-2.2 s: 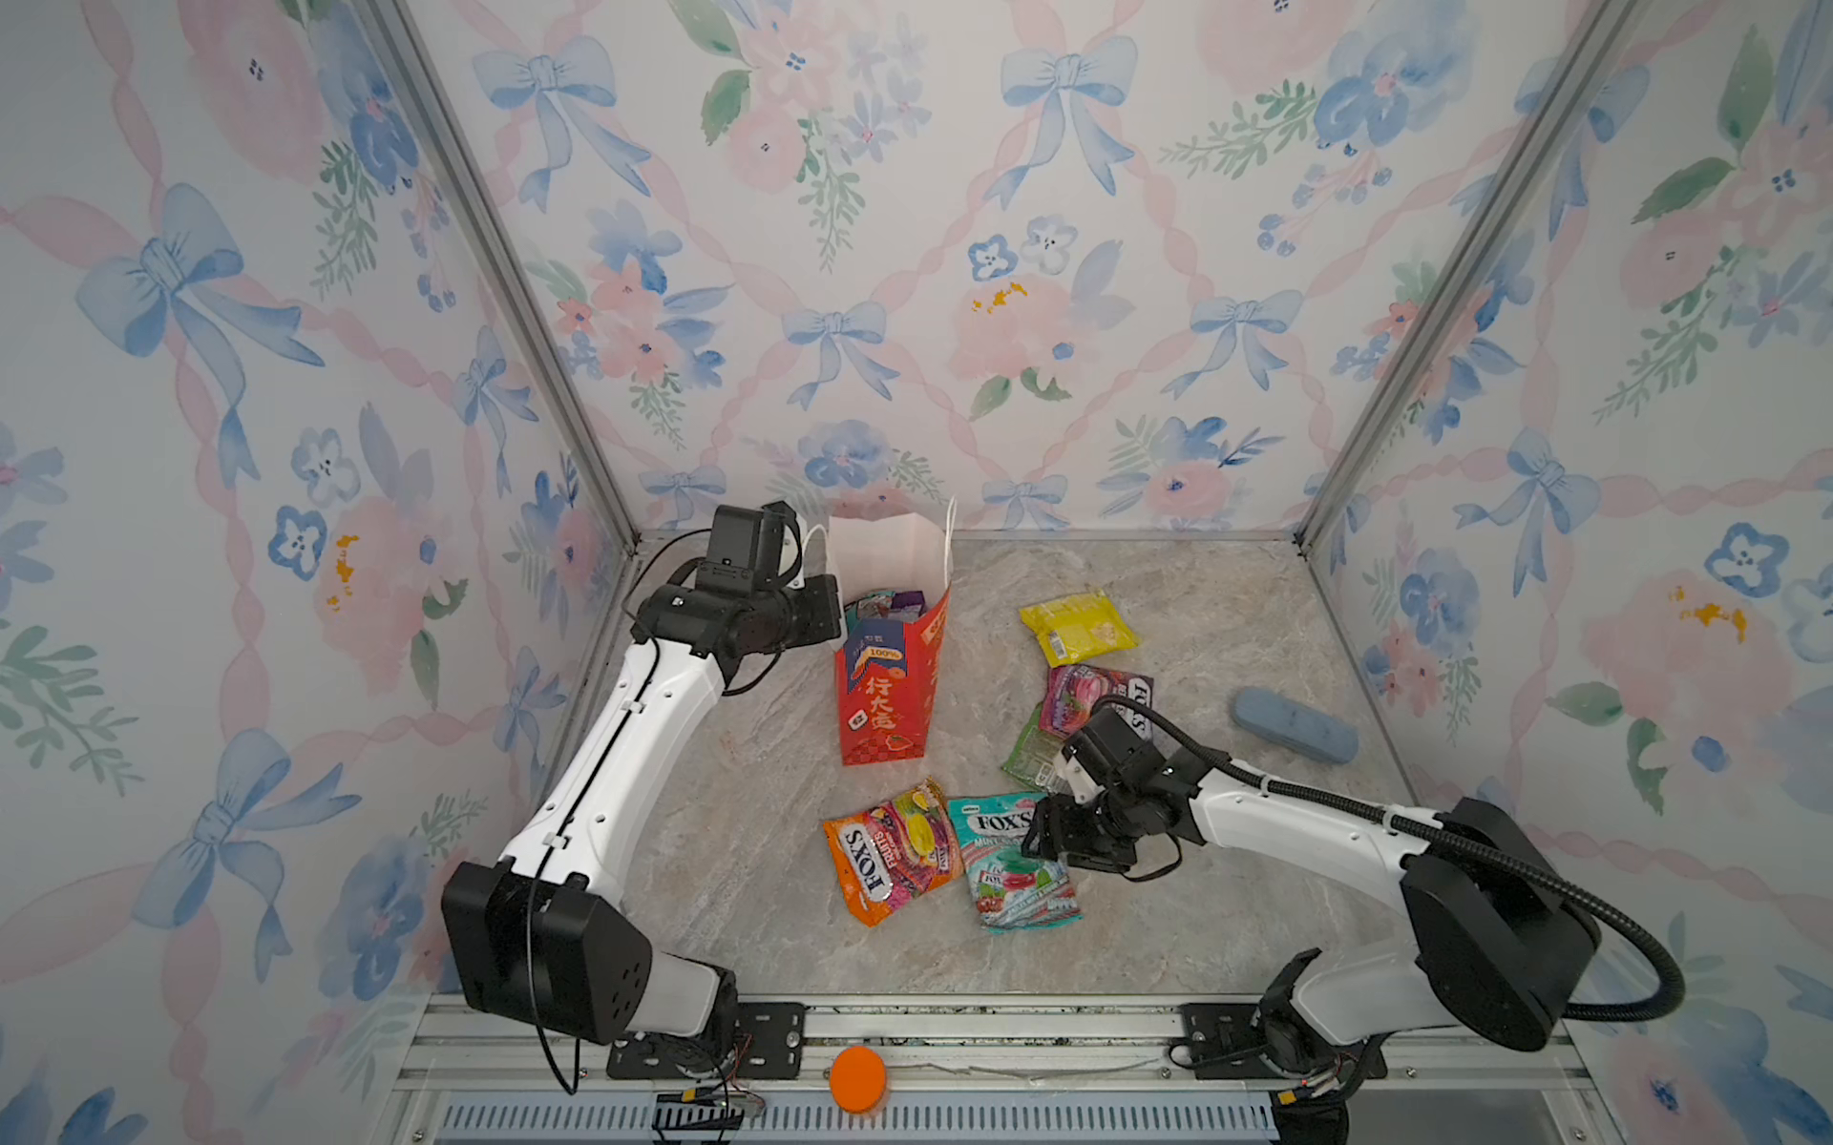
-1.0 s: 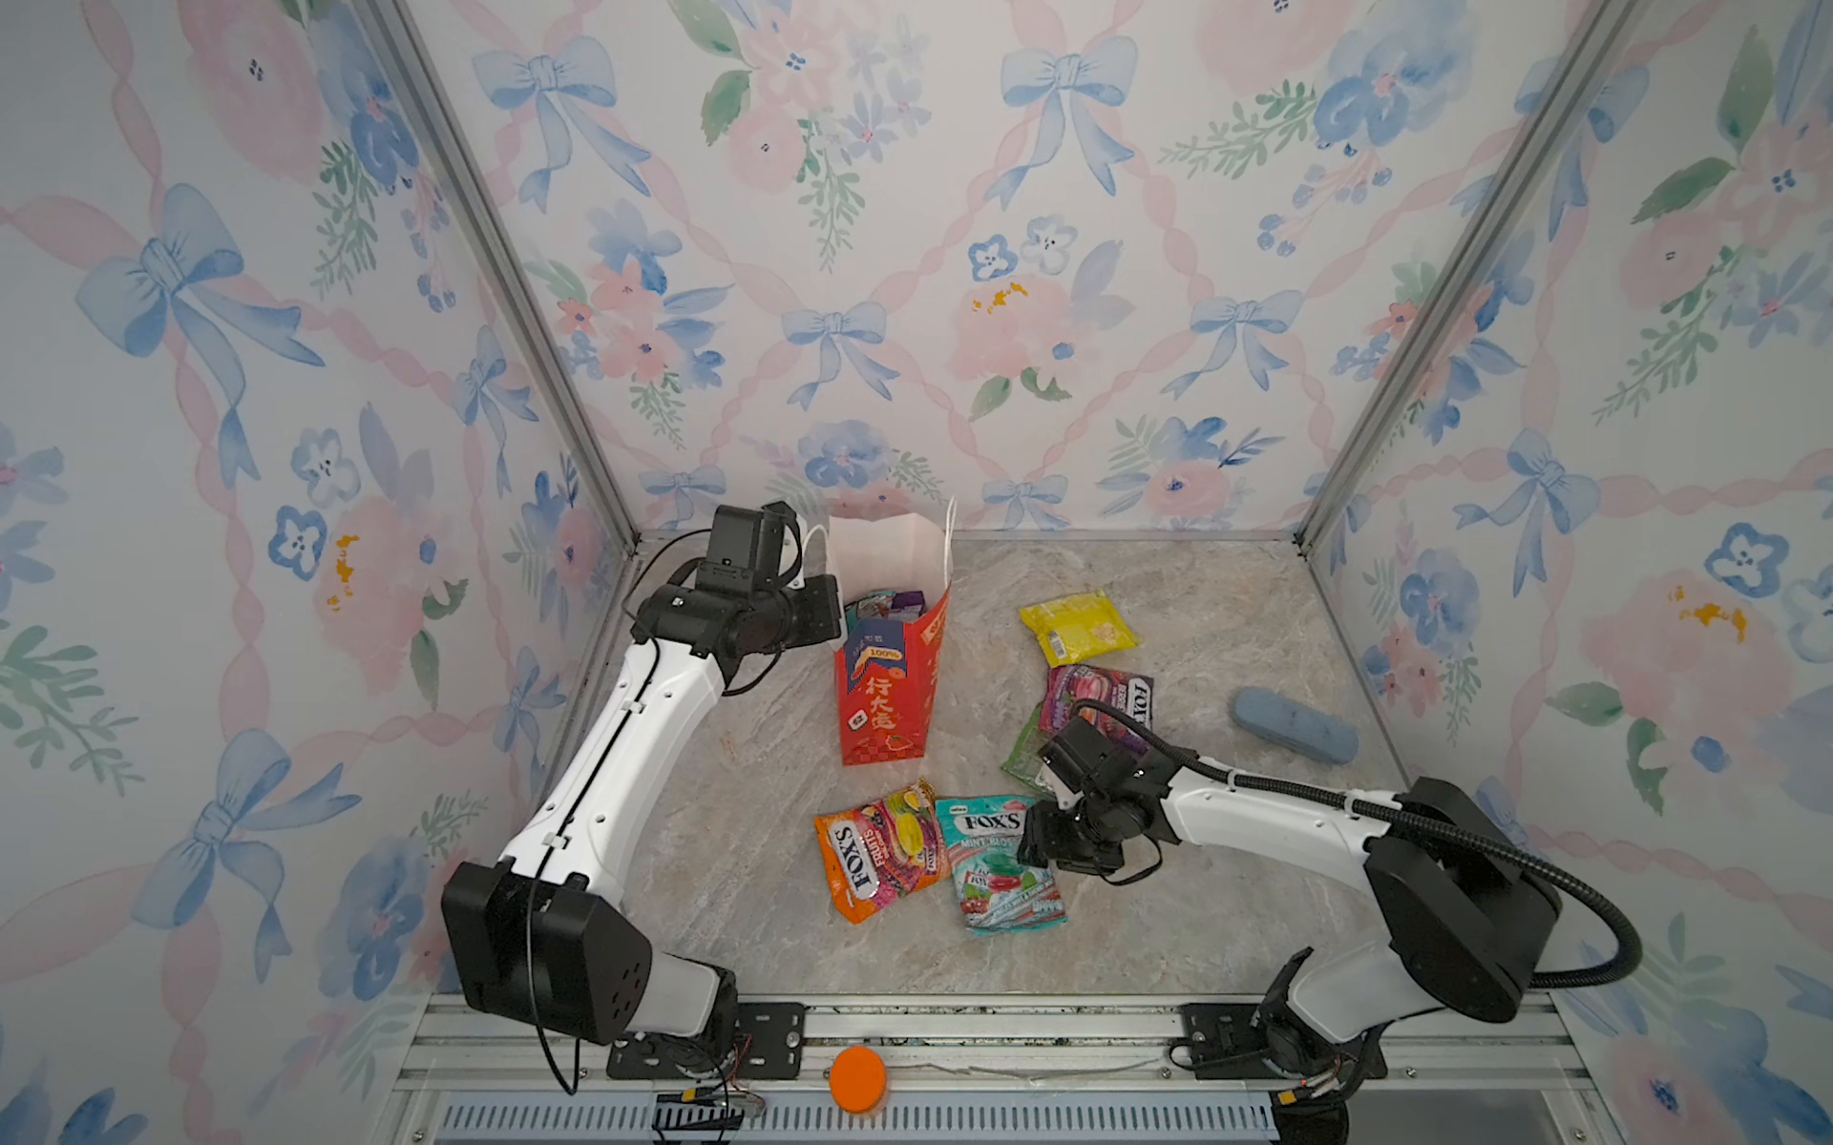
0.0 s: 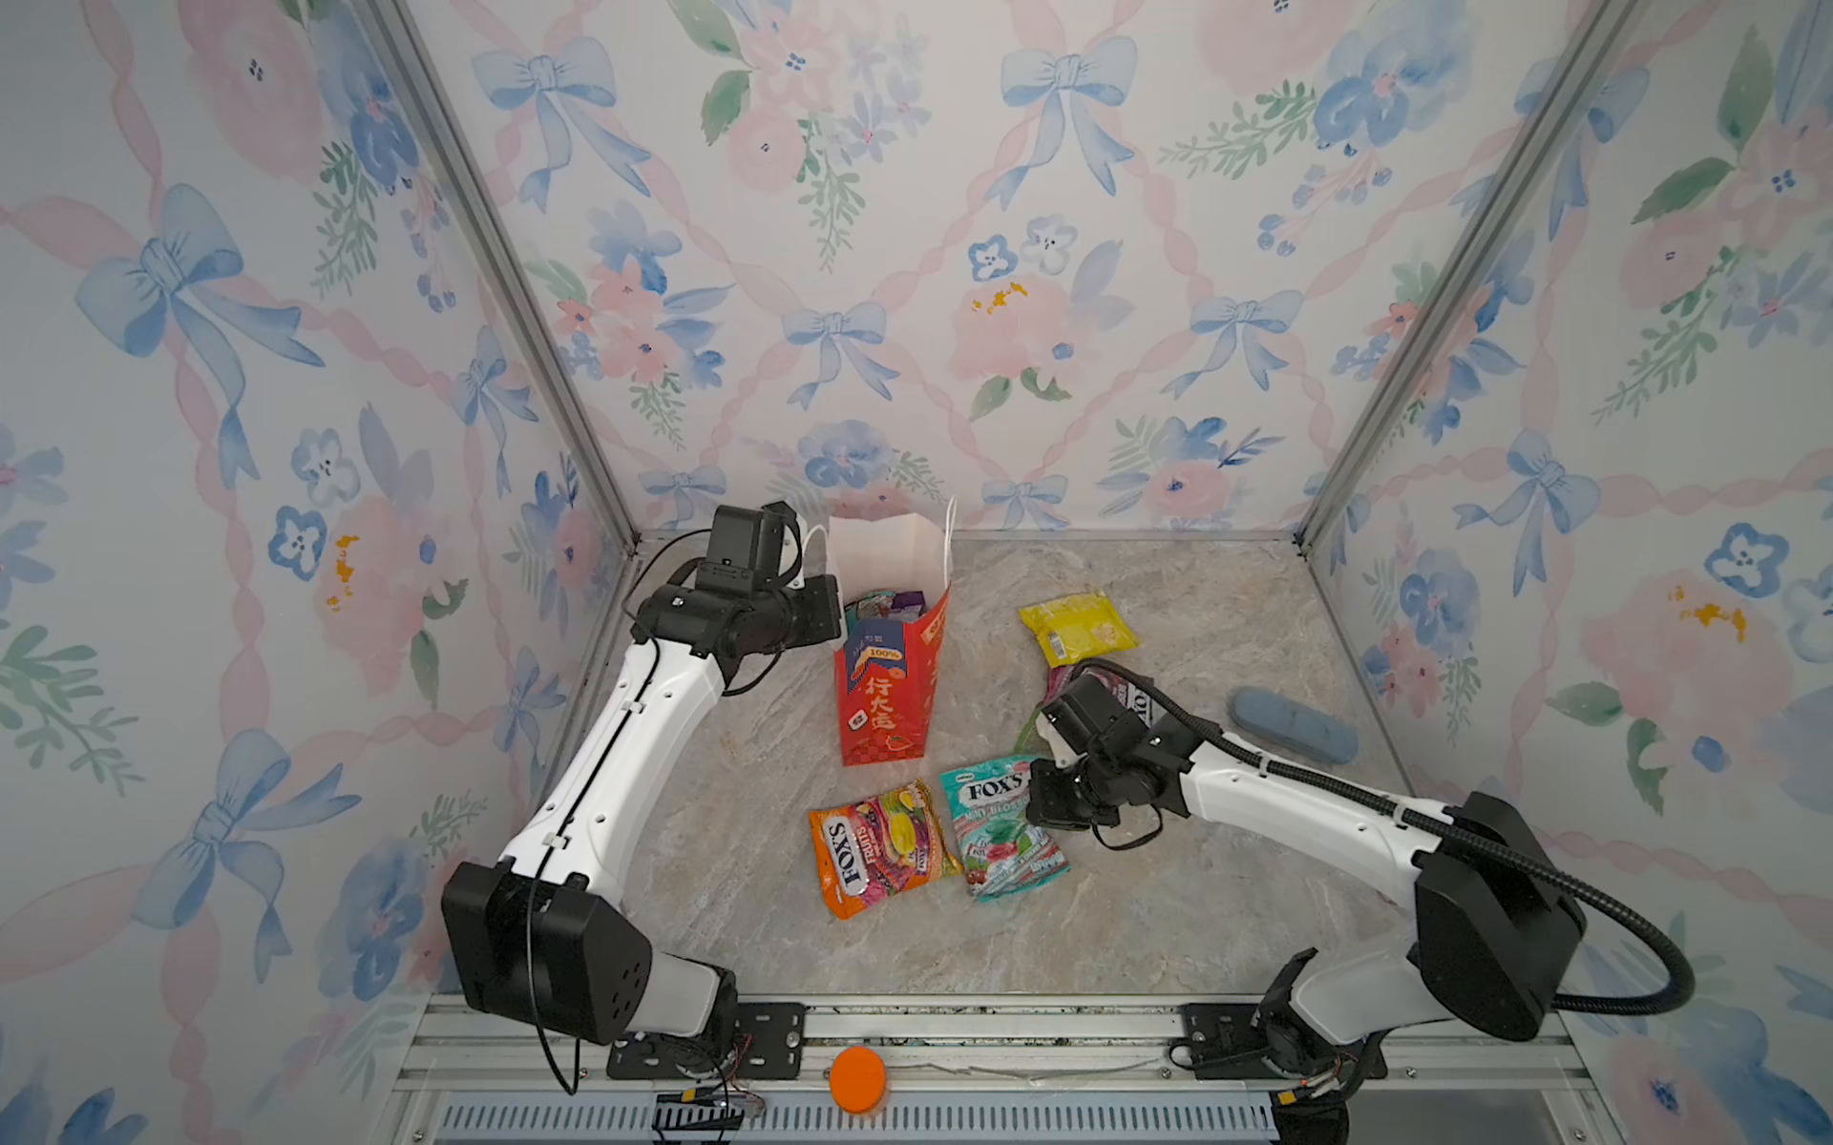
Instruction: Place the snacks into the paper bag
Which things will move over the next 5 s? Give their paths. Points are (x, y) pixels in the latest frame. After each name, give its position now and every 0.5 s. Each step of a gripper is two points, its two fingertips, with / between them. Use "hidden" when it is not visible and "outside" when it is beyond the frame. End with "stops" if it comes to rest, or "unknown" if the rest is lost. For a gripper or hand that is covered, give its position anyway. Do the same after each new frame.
teal Fox's candy bag: (1002, 824) (1028, 764) (1040, 641) (1003, 560) (939, 518) (899, 496) (883, 510) (876, 559) (877, 573) (892, 622) (889, 638)
robot's right gripper: (1029, 814)/(1033, 814) (1047, 757)/(1048, 757) (1063, 639)/(1065, 639) (1029, 564)/(1030, 564) (963, 516)/(964, 516) (920, 491)/(921, 491) (904, 503)/(906, 503) (891, 563)/(892, 563) (894, 561)/(896, 560) (881, 538)/(928, 537) (934, 627)/(983, 622)

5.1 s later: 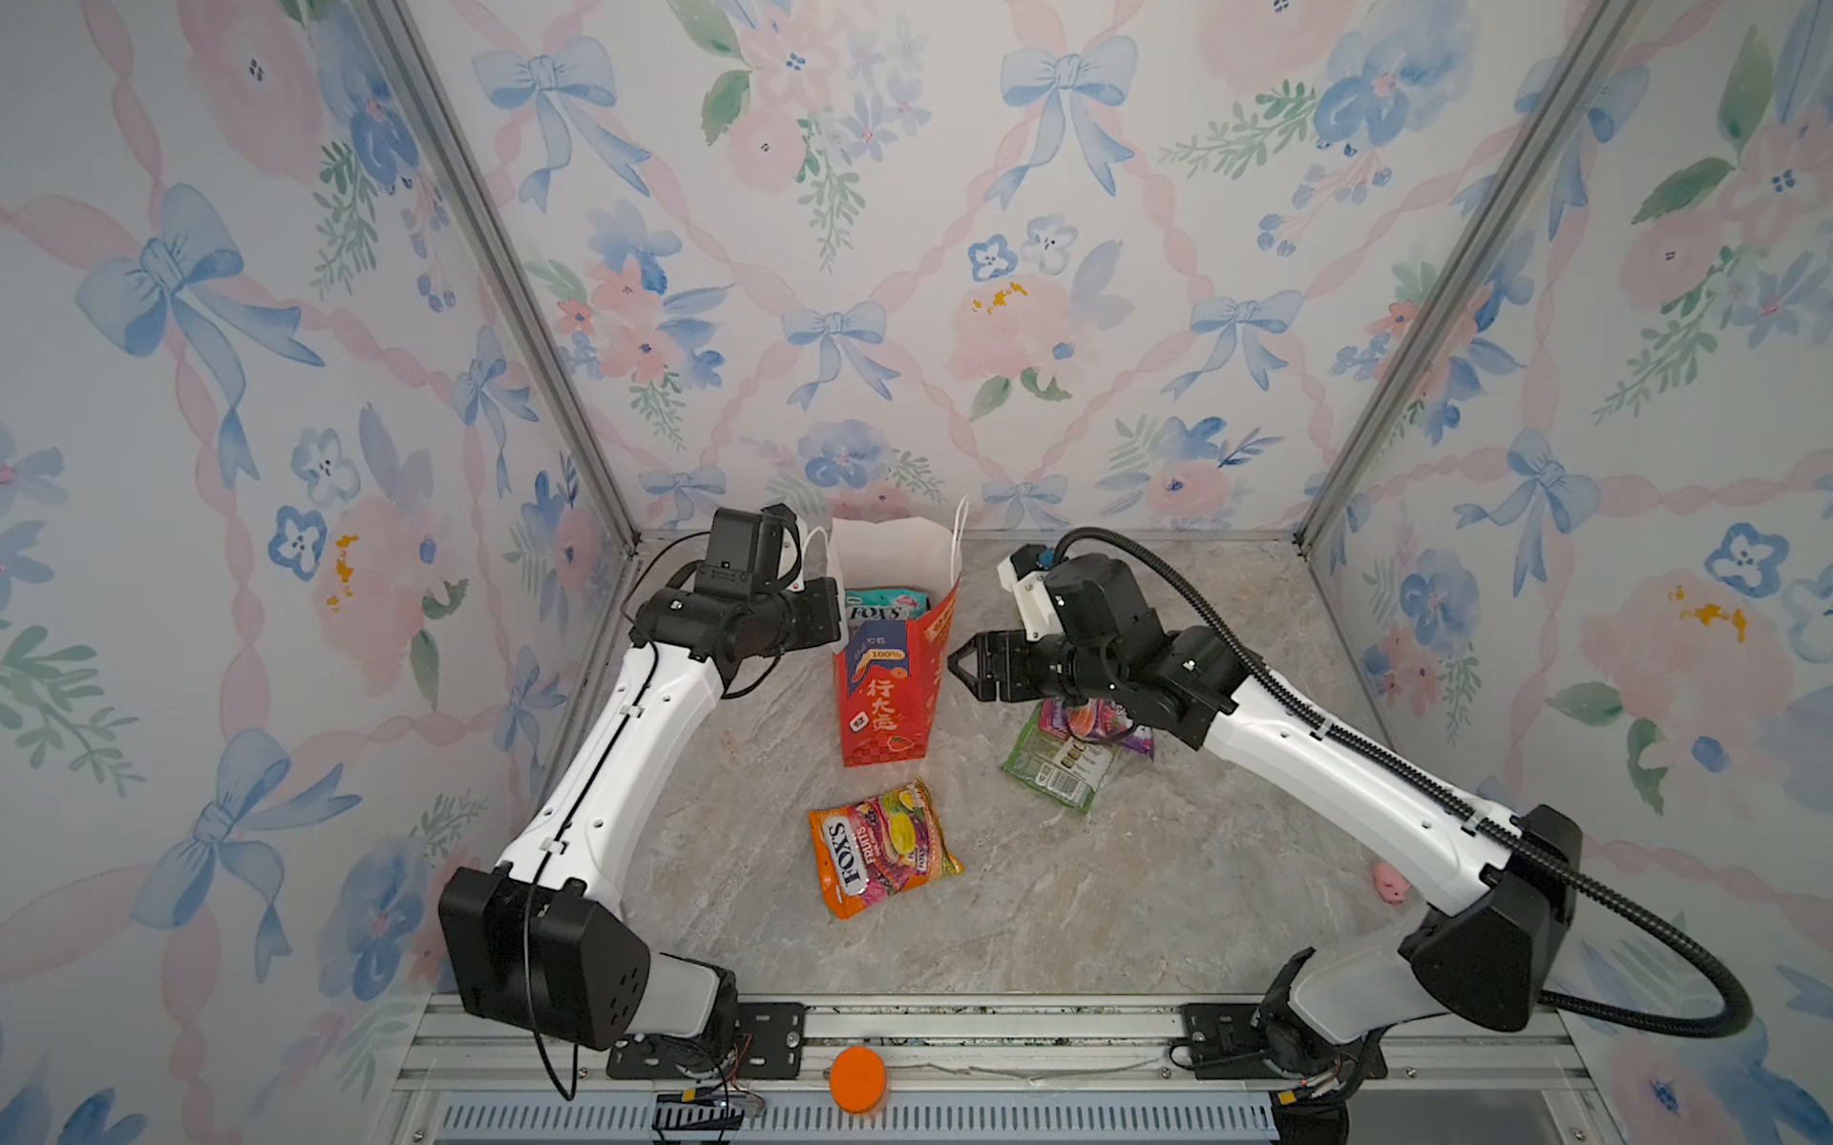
orange Fox's candy bag: (879, 847) (879, 847) (879, 847) (880, 848) (891, 844) (951, 802) (953, 787) (948, 787) (948, 787) (939, 784) (954, 777)
robot's right gripper: (949, 663)/(998, 658) (947, 798)/(980, 790) (942, 841)/(963, 836) (944, 851)/(951, 849) (960, 844)/(961, 843) (1015, 778)/(1017, 777) (997, 747)/(1036, 749) (989, 781)/(1029, 808) (976, 788)/(1011, 819) (961, 776)/(982, 798) (978, 773)/(985, 778)

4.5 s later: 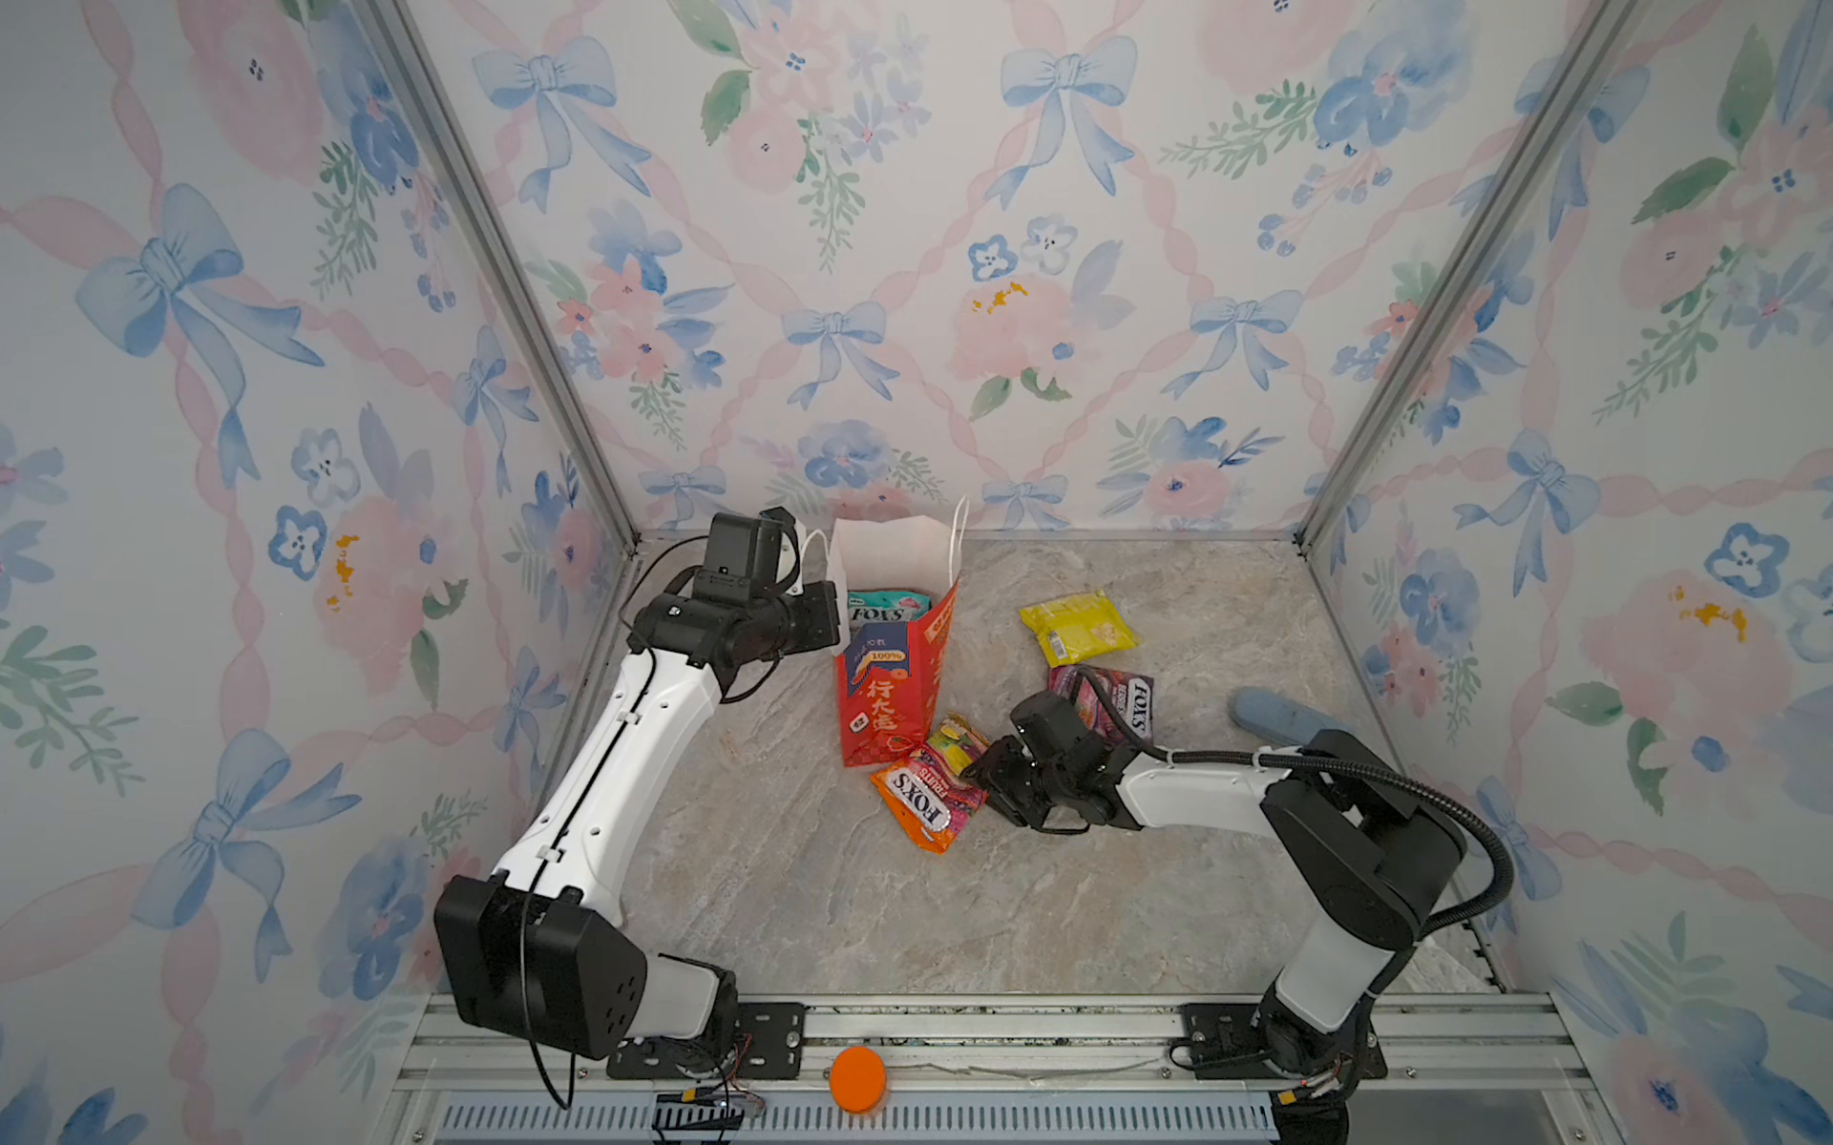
orange Fox's candy bag: (939, 784) (954, 777) (1005, 731) (1048, 626) (1013, 524) (930, 488) (891, 514) (879, 558) (879, 587) (885, 608) (888, 615)
robot's right gripper: (961, 776)/(982, 798) (978, 773)/(985, 778) (1021, 733)/(1029, 736) (1071, 613)/(1079, 615) (1028, 518)/(1037, 517) (941, 478)/(950, 477) (900, 506)/(908, 504) (888, 560)/(896, 559) (879, 563)/(915, 559) (901, 518)/(948, 514) (989, 580)/(1038, 581)

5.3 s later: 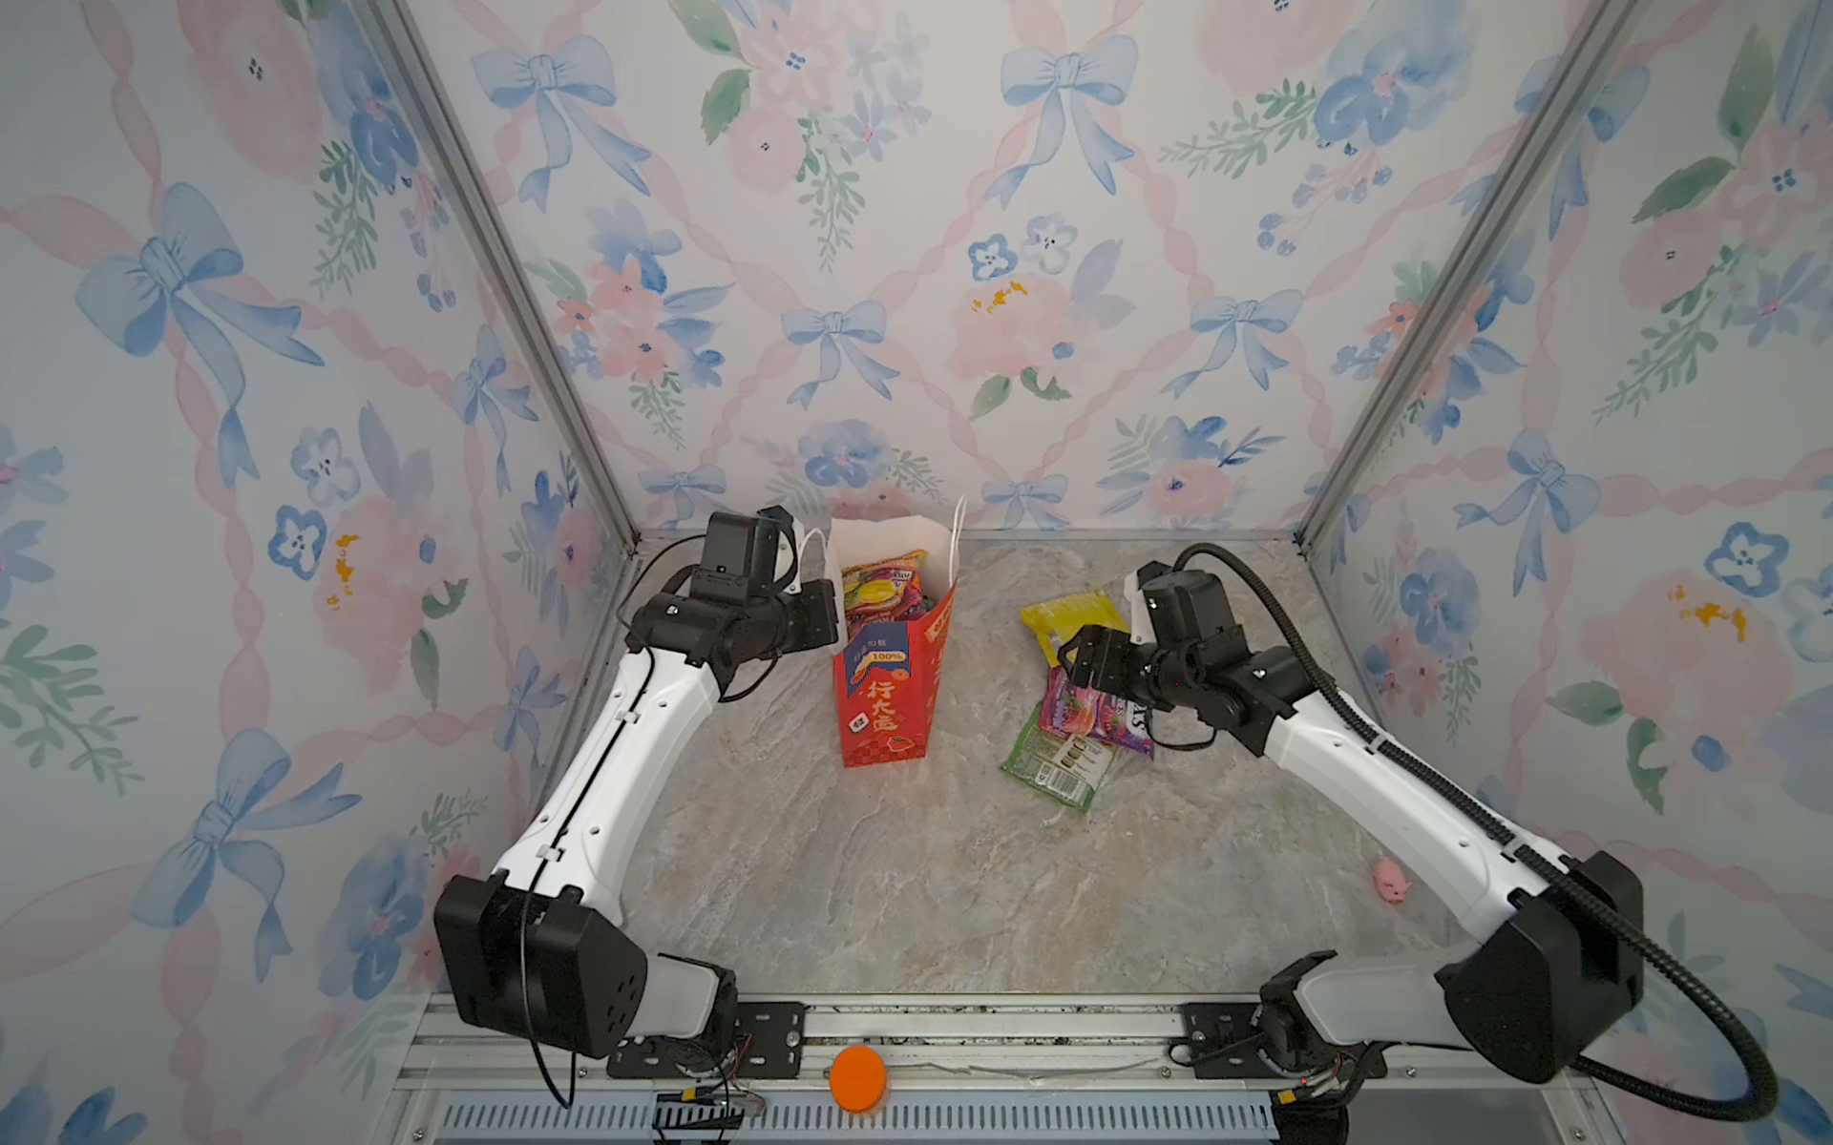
purple Fox's candy bag: (1097, 707) (1097, 707) (1097, 707) (1097, 707) (1097, 702) (1095, 697) (1104, 686) (1116, 674) (1117, 660) (1056, 617) (987, 600)
robot's right gripper: (1059, 654)/(1112, 669) (1098, 730)/(1150, 768) (1099, 723)/(1141, 769) (1092, 718)/(1125, 763) (1098, 705)/(1123, 749) (1119, 714)/(1129, 734) (1131, 718)/(1132, 720) (1160, 686)/(1160, 687) (1145, 644)/(1146, 644) (1078, 593)/(1080, 594) (1014, 564)/(1015, 564)

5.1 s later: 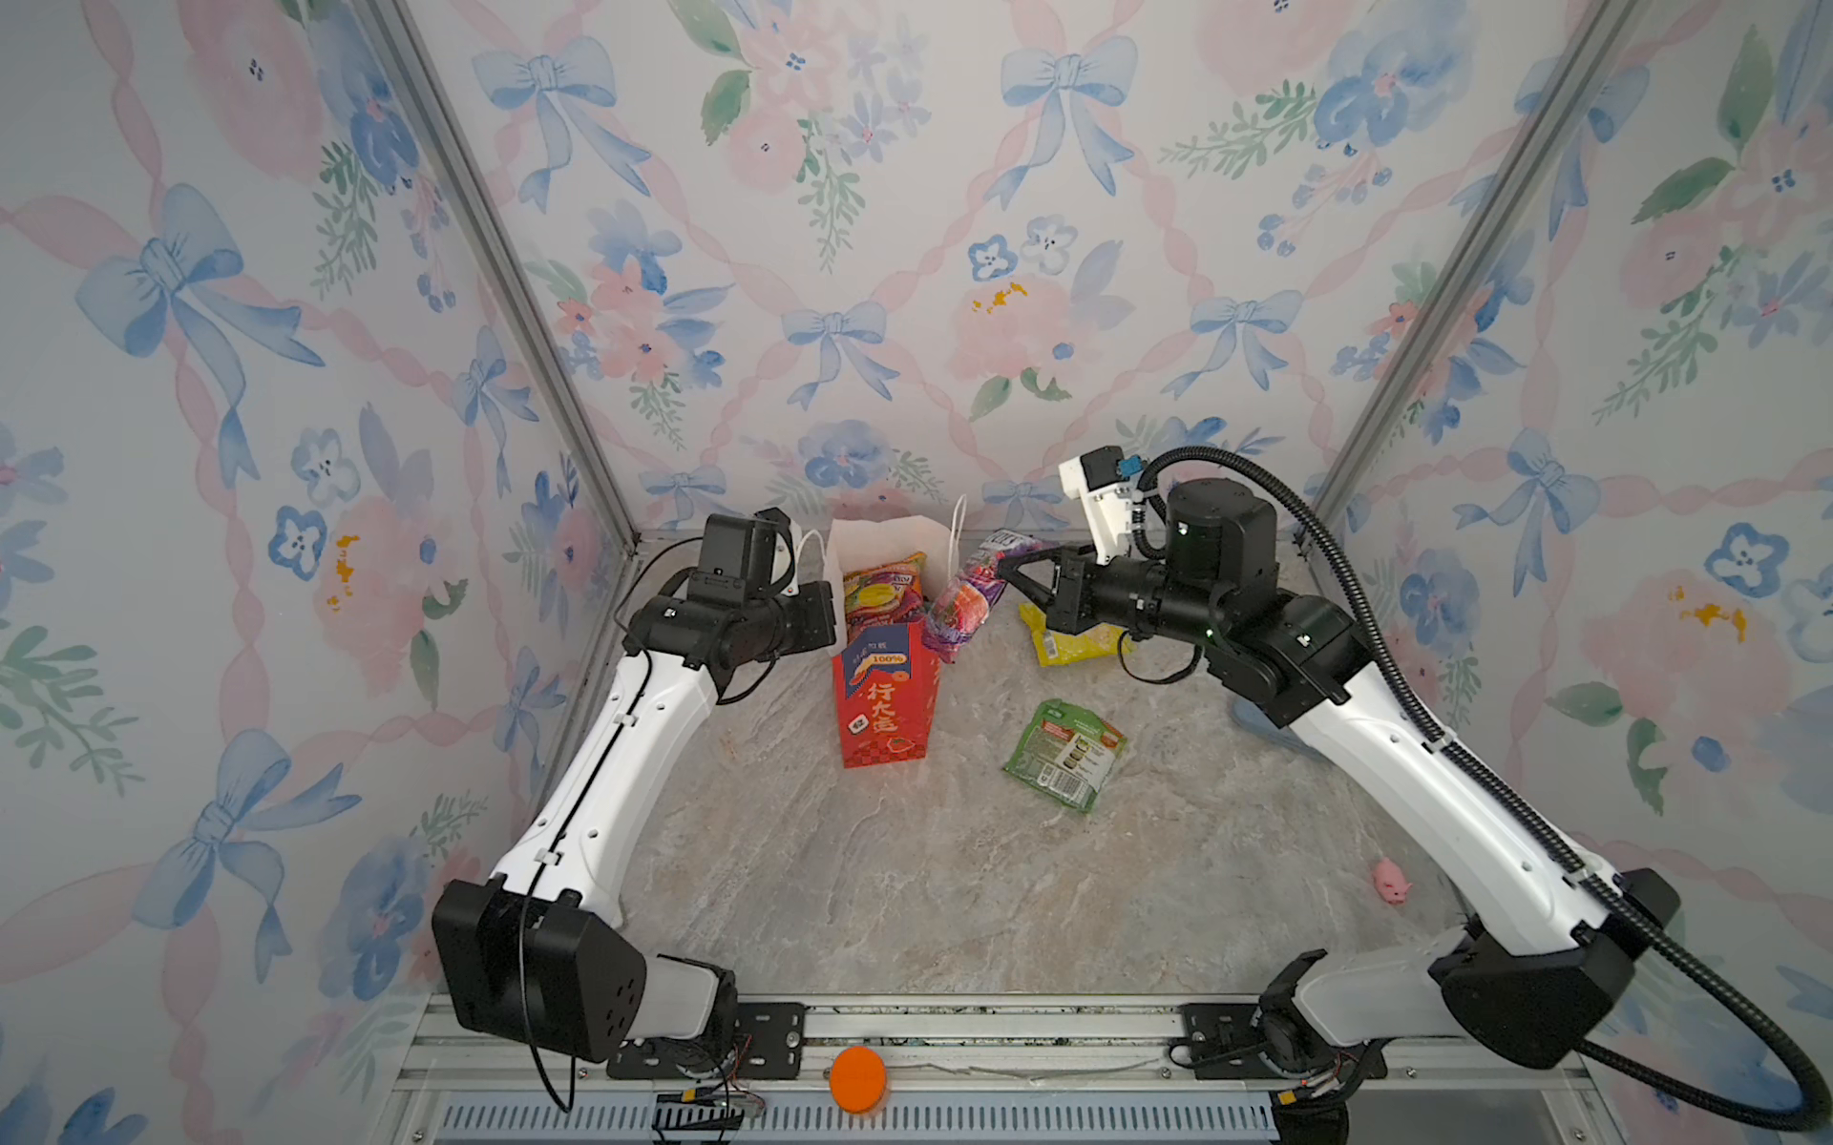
purple Fox's candy bag: (974, 598) (931, 585) (888, 572) (878, 576) (874, 593) (864, 610) stops
robot's right gripper: (1000, 566)/(1001, 566) (933, 546)/(934, 545) (891, 530)/(892, 529) (891, 539)/(892, 538) (875, 547)/(876, 546) (867, 540)/(895, 530) (899, 509)/(931, 500) (886, 574)/(919, 560) (855, 588)/(883, 577) (830, 586)/(866, 576) (833, 587)/(863, 581)

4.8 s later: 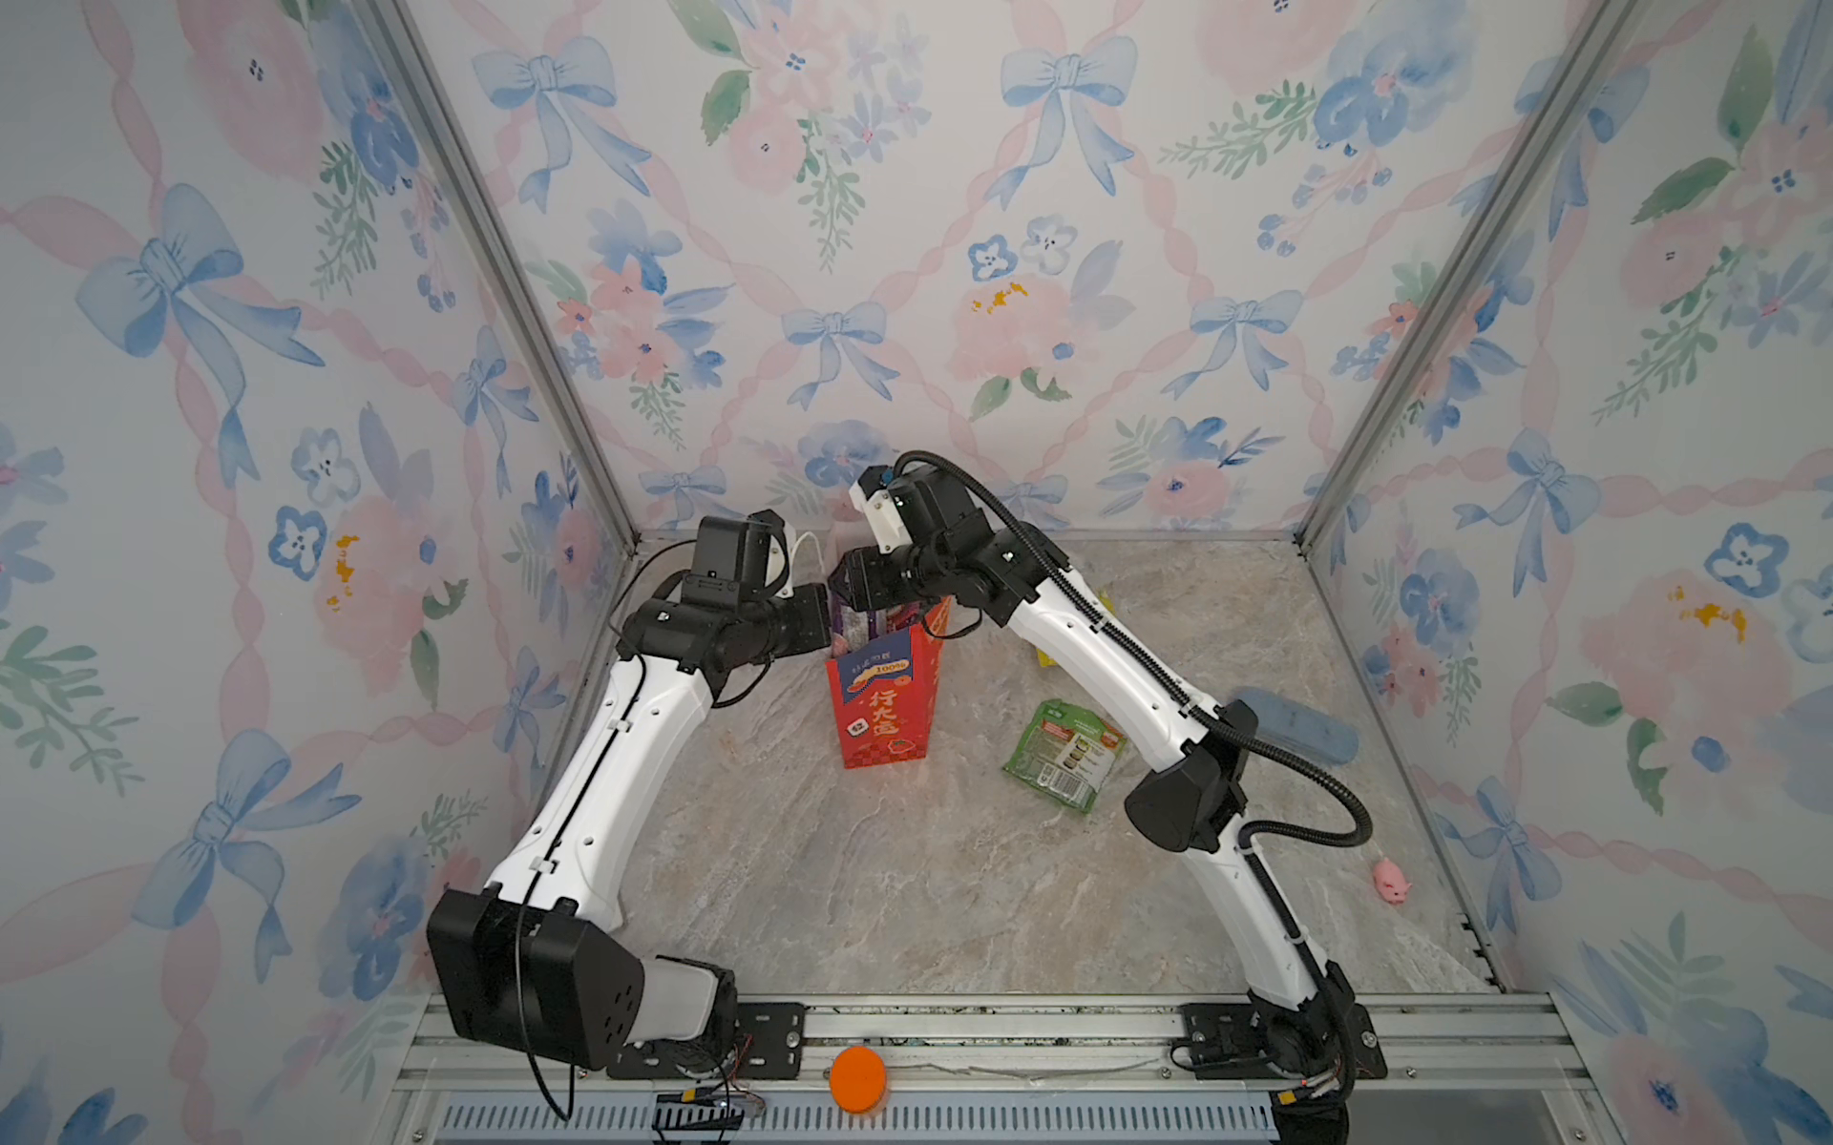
yellow snack packet: (1074, 627) (1074, 627) (1074, 627) (1074, 627) (1074, 627) (1074, 627) (1075, 625) (1076, 620) (1068, 593) (1045, 511) (976, 478)
robot's right gripper: (828, 583)/(861, 576) (831, 585)/(868, 578) (860, 543)/(915, 529) (1037, 632)/(1100, 644) (1088, 648)/(1134, 683) (1084, 639)/(1115, 674) (1078, 626)/(1101, 660) (1088, 634)/(1093, 643) (1097, 606)/(1098, 607) (1076, 508)/(1078, 508) (1017, 486)/(1019, 486)

